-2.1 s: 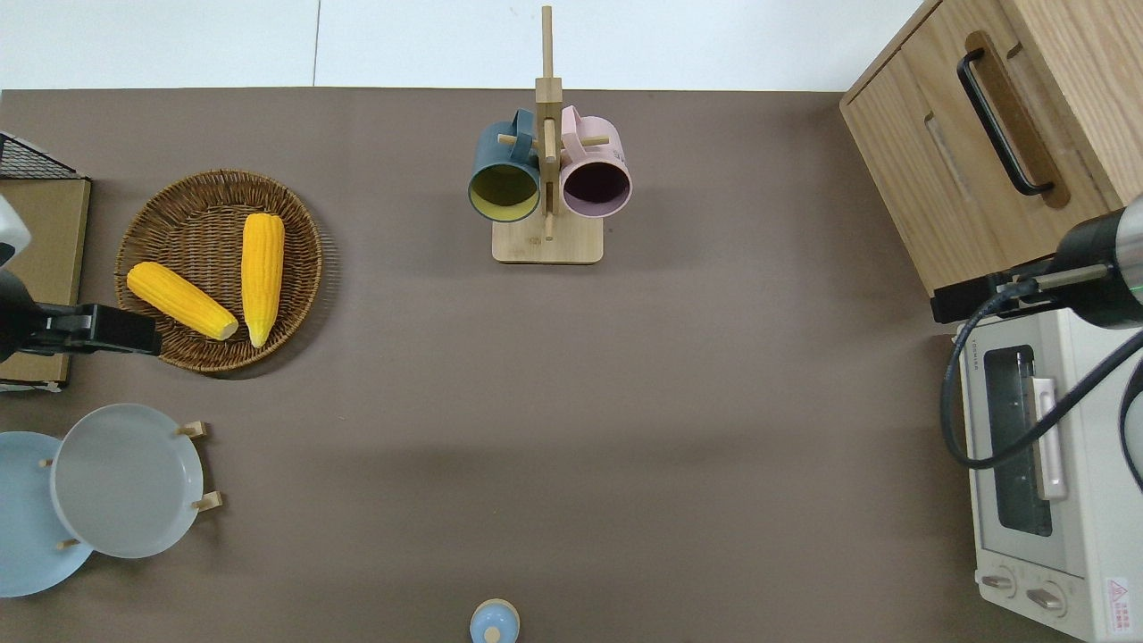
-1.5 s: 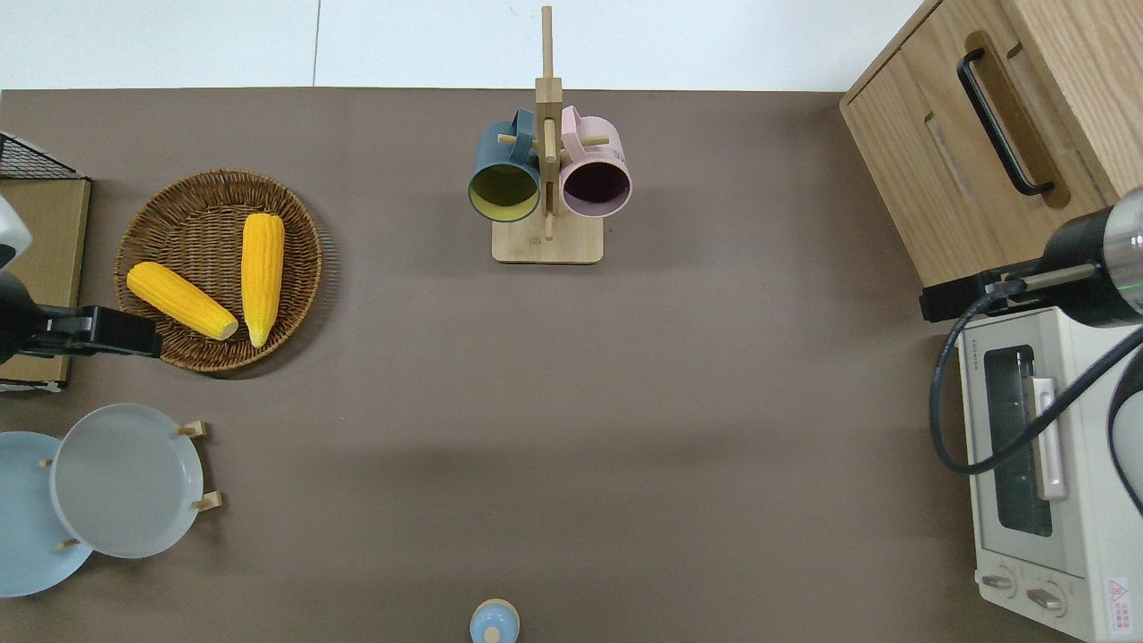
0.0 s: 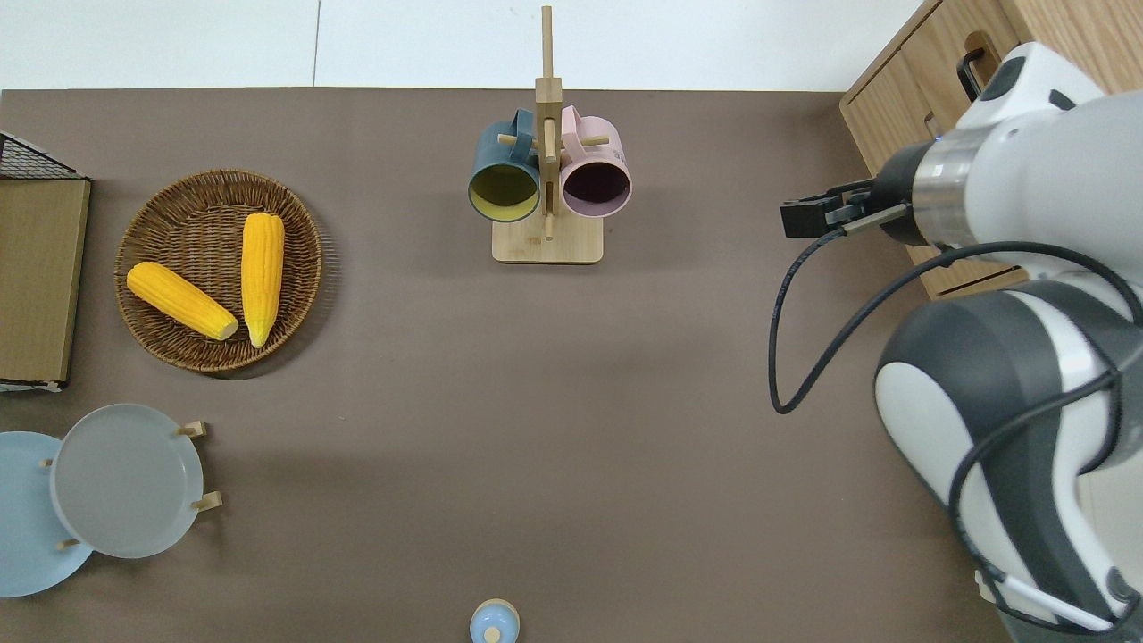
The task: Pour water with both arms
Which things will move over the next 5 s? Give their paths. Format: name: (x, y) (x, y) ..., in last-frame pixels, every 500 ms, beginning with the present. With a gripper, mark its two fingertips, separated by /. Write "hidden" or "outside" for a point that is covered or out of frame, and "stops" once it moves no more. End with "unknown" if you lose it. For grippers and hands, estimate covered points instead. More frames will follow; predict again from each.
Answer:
right gripper: (839, 214)/(843, 241) (746, 214)/(756, 238) (691, 206)/(710, 223) (653, 198)/(678, 210) (637, 196)/(665, 205) (622, 193)/(652, 199) (611, 191)/(643, 195) stops

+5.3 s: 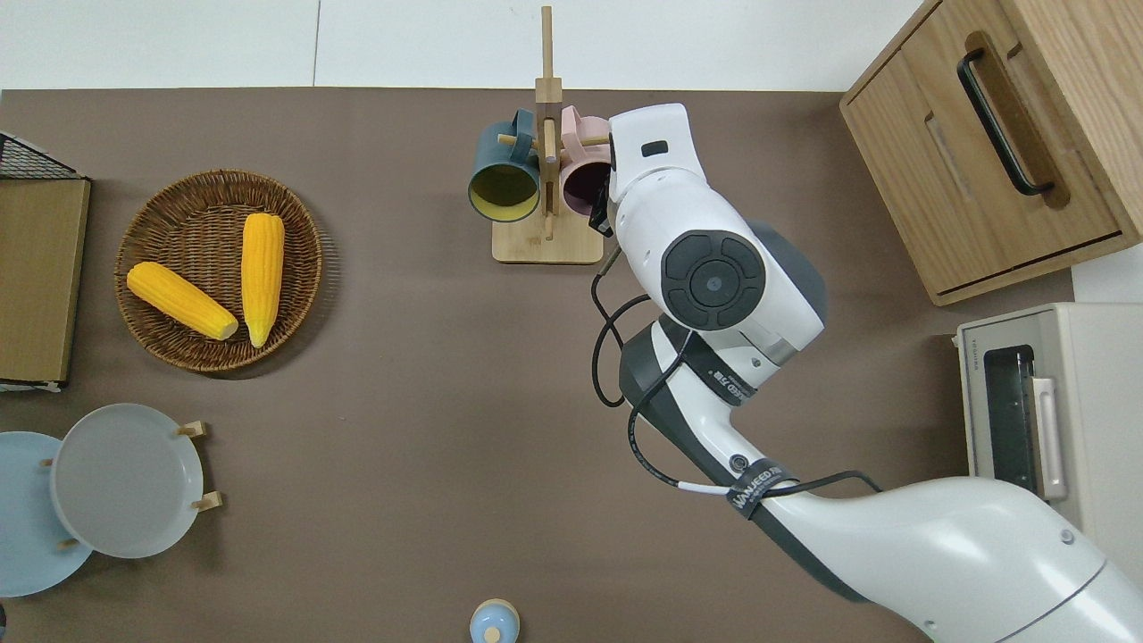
pink mug: (593, 166) (593, 167) (594, 169) (595, 170) (595, 170) (595, 170) (595, 170) (596, 168) (600, 164) (610, 161) (637, 162)
right gripper: (607, 188)/(639, 191) (608, 189)/(633, 191) (611, 190)/(628, 191) (613, 191)/(627, 191) (613, 191)/(627, 191) (613, 191)/(627, 191) (613, 191)/(627, 191) (614, 188)/(628, 188) (620, 184)/(634, 184) (630, 181)/(644, 181) (658, 182)/(673, 182)

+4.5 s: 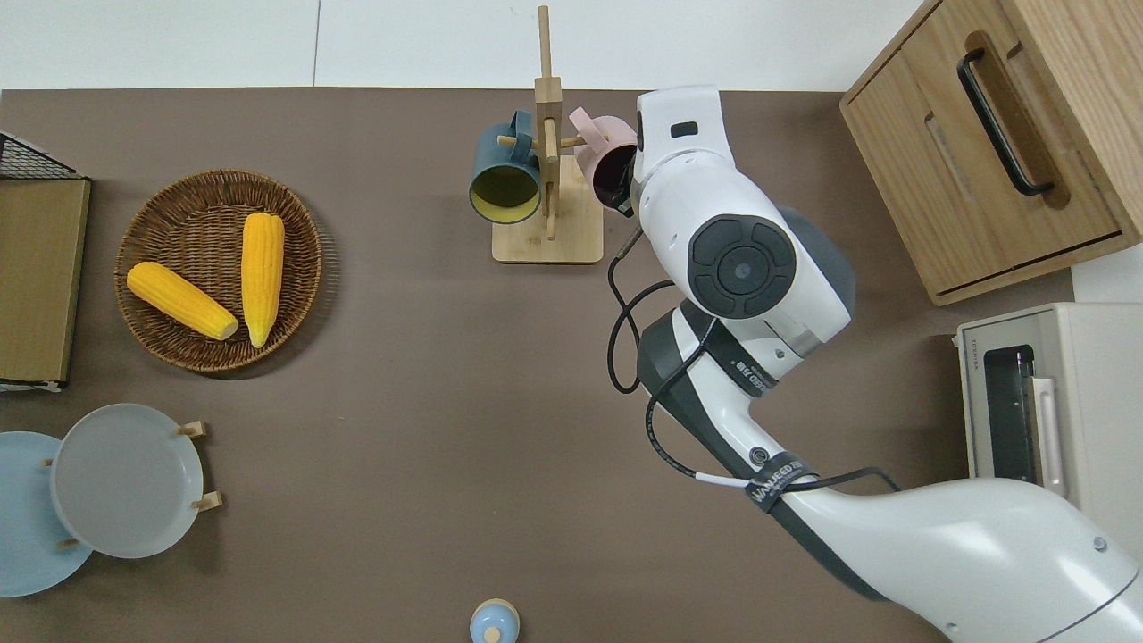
pink mug: (611, 161) (639, 162) (668, 163) (695, 167) (704, 211) (712, 254) (704, 299) (626, 335) (536, 348) (457, 339) (386, 321)
white and steel bottle: hidden hidden hidden hidden hidden hidden hidden (9, 364) (20, 376) (35, 386) (50, 391)
left gripper: outside outside outside outside outside outside outside (30, 343)/(9, 393) (53, 360)/(29, 411) (78, 375)/(55, 428) (98, 384)/(79, 438)
right gripper: (630, 180)/(645, 180) (660, 182)/(675, 182) (690, 184)/(704, 184) (719, 189)/(733, 189) (729, 230)/(743, 231) (739, 271)/(753, 273) (734, 315)/(748, 317) (657, 349)/(671, 353) (564, 361)/(578, 364) (481, 351)/(495, 355) (405, 332)/(418, 338)

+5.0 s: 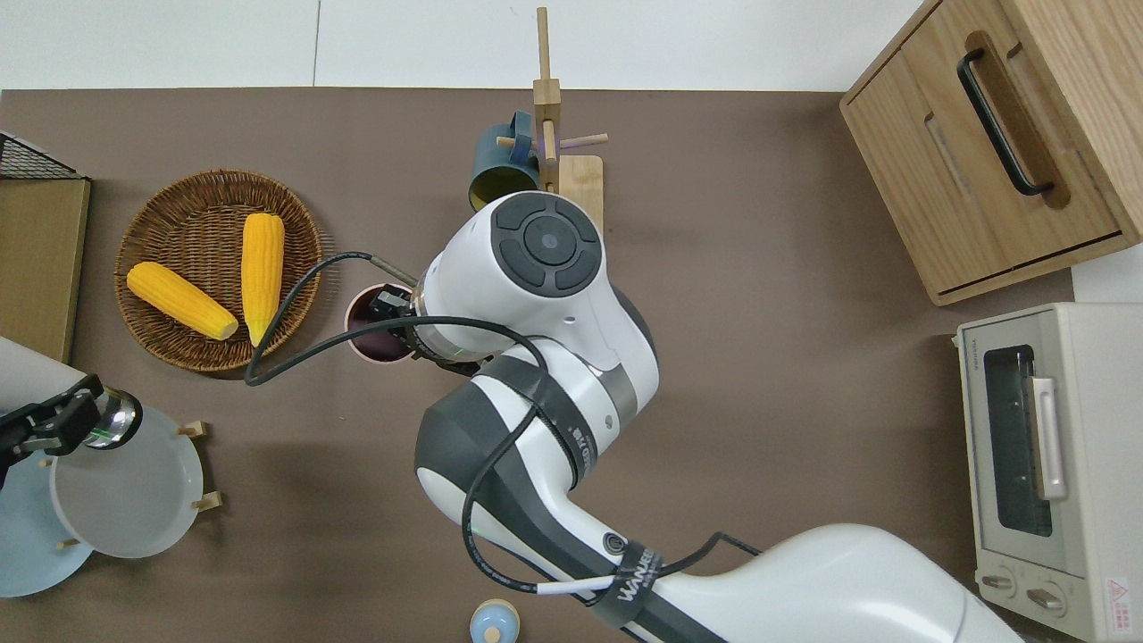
pink mug: (386, 321) (377, 320) (371, 323) (370, 328) (361, 338) (350, 346) stops
white and steel bottle: (50, 391) (61, 392) (73, 391) (79, 389) (81, 389) (84, 389) (87, 389) (90, 389) (114, 391) (154, 396) (200, 402)
left gripper: (98, 384)/(79, 438) (114, 386)/(95, 439) (129, 387)/(111, 439) (138, 386)/(120, 438) (140, 386)/(122, 438) (143, 386)/(125, 438) (146, 387)/(128, 439) (149, 387)/(131, 439) (175, 389)/(157, 441) (212, 397)/(194, 447) (255, 405)/(237, 457)
right gripper: (405, 332)/(418, 338) (394, 331)/(407, 336) (385, 333)/(398, 339) (382, 338)/(395, 344) (372, 348)/(385, 354) (361, 356)/(375, 363) (357, 354)/(376, 363) (353, 352)/(377, 363) (356, 341)/(385, 353) (441, 309)/(470, 323) (594, 280)/(622, 295)

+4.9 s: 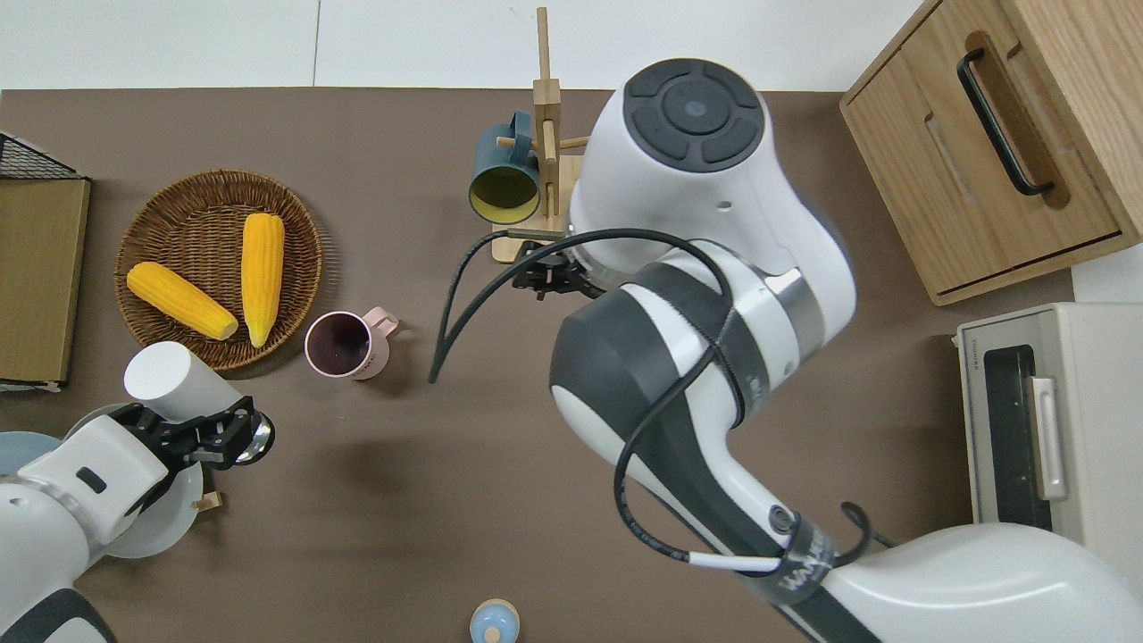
white and steel bottle: (195, 400) (235, 411) (280, 422) (299, 425) (307, 423) (316, 418) stops
left gripper: (250, 404)/(232, 455) (285, 417)/(267, 467) (326, 429)/(310, 475) (342, 432)/(331, 474) (350, 430)/(339, 467) (358, 424)/(348, 456) (362, 422)/(353, 451) (364, 424)/(355, 450) (359, 426)/(354, 447) stops
right gripper: (571, 282)/(600, 296) (741, 267)/(761, 288) (904, 274)/(914, 299) (959, 293)/(965, 318) stops

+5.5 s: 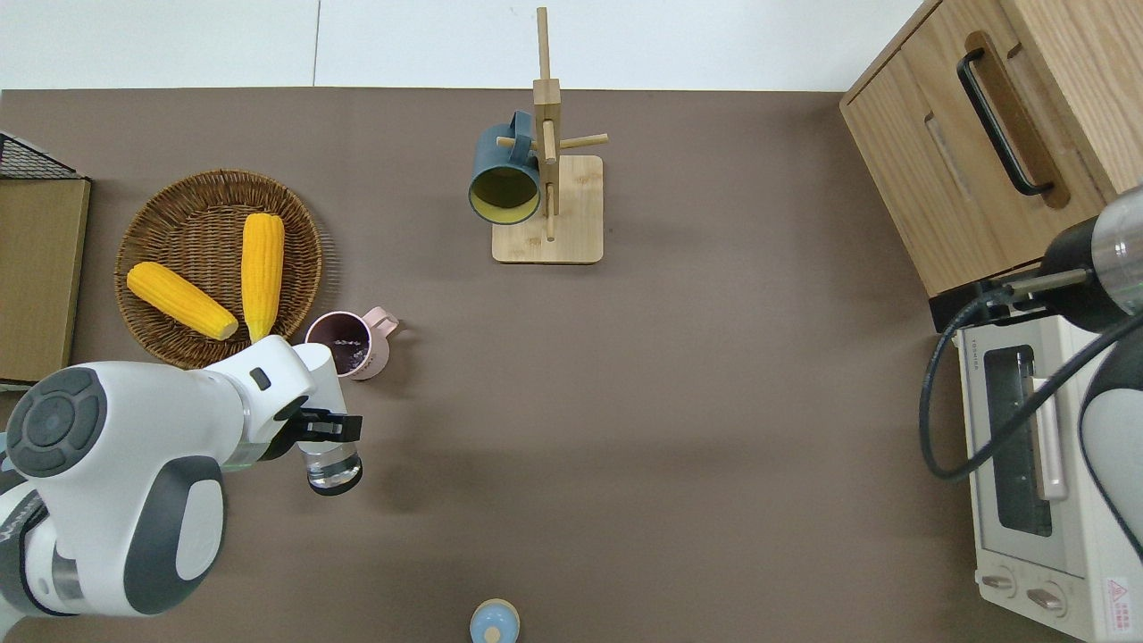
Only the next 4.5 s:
white and steel bottle: (320, 416) (319, 416) (318, 416) (318, 416) (317, 416) (311, 414) (303, 411) (293, 409) (279, 407) (218, 389)
left gripper: (361, 420)/(355, 439) (360, 420)/(355, 439) (360, 420)/(354, 439) (359, 420)/(353, 439) (358, 420)/(352, 439) (353, 418)/(347, 440) (345, 415)/(339, 441) (337, 412)/(329, 442) (323, 409)/(314, 448) (268, 389)/(254, 434)

